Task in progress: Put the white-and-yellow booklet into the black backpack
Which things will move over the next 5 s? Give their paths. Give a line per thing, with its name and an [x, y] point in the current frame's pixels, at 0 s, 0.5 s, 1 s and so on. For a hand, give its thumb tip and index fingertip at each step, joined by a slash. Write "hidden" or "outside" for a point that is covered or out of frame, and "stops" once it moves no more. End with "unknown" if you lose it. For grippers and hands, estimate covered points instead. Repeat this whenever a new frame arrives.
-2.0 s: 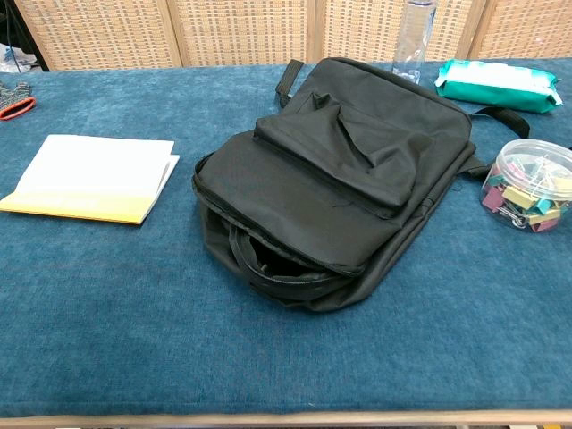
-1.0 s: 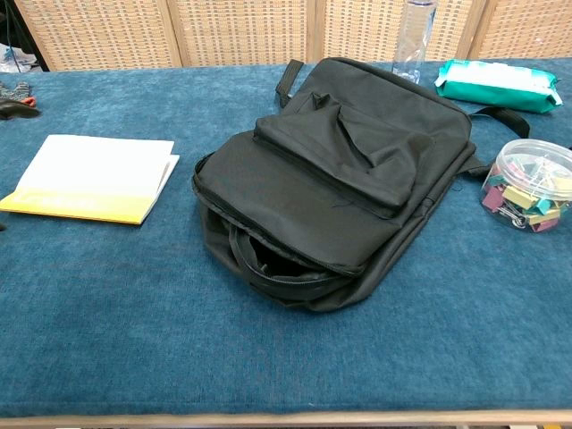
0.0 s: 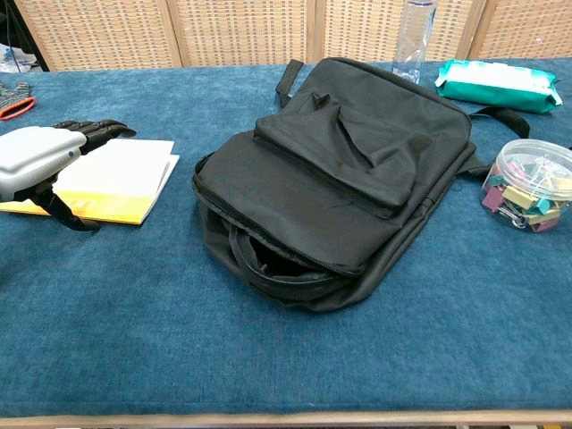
white-and-yellow booklet: [92, 178] [91, 170] [90, 163] [84, 160] [74, 146] [68, 128] [59, 100] [55, 88] [51, 82] stops
left robot hand: [100, 226]/[136, 134] [105, 208]/[136, 151] [109, 190]/[125, 170] [105, 175]/[117, 165] [88, 141]/[97, 135] [70, 97]/[77, 93] [46, 55]/[54, 51] [38, 40]/[46, 37] [31, 32]/[38, 29] stops
right robot hand: outside outside outside outside outside [570, 149]/[513, 60] [462, 206]/[397, 107] [335, 221]/[302, 147] [255, 231]/[235, 157] [240, 232]/[224, 164] [256, 215]/[253, 176]

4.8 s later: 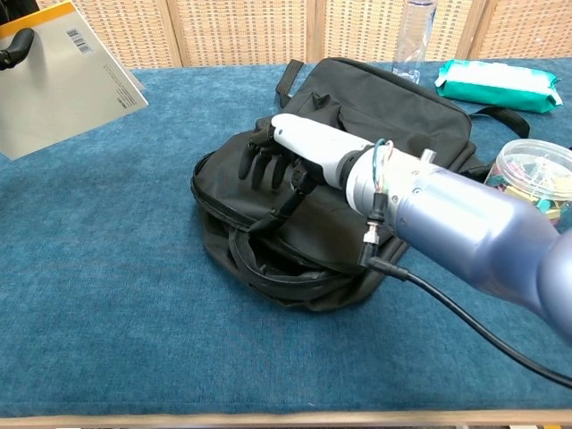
white-and-yellow booklet: [50, 80] [54, 83] [67, 82] [95, 90] [169, 106] [273, 139] [348, 144] [335, 166] [322, 180] [317, 168] [323, 164]
black backpack: [333, 181] [333, 181] [333, 180] [332, 175] [331, 171] [331, 165] [330, 159] stops
left robot hand: [30, 30]/[37, 27] [34, 35]/[41, 30] [47, 34]/[56, 29] [73, 45]/[84, 39] [142, 60]/[154, 55] [254, 92]/[273, 87] [356, 105]/[384, 100] [340, 150]/[368, 146] [323, 181]/[349, 180] [314, 173]/[337, 171] [319, 173]/[343, 168]
right robot hand: [249, 231]/[241, 178] [265, 190]/[271, 173] [311, 144]/[315, 126] [355, 95]/[359, 77] [359, 73]/[365, 55] [364, 55]/[371, 36] [369, 24]/[372, 4] [373, 19]/[376, 2] [375, 16]/[379, 0] [367, 18]/[368, 0] [344, 30]/[341, 10]

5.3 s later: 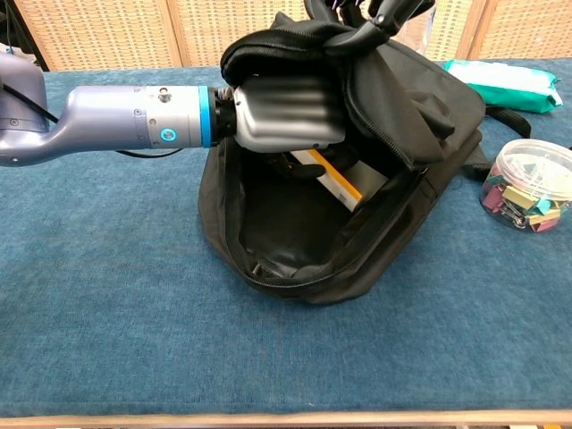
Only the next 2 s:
white-and-yellow booklet: [327, 161] [323, 161] [314, 172] [310, 173] [309, 175]
black backpack: [333, 157] [332, 158] [330, 160] [329, 169] [331, 173]
left robot hand: [324, 170]/[347, 164] [315, 169]/[372, 134] [271, 168]/[362, 90] [188, 138]/[265, 46] [119, 105]/[172, 0]
right robot hand: [325, 47]/[322, 22] [332, 46]/[332, 23] [348, 49]/[346, 25] [366, 92]/[361, 68] [368, 145]/[357, 121]

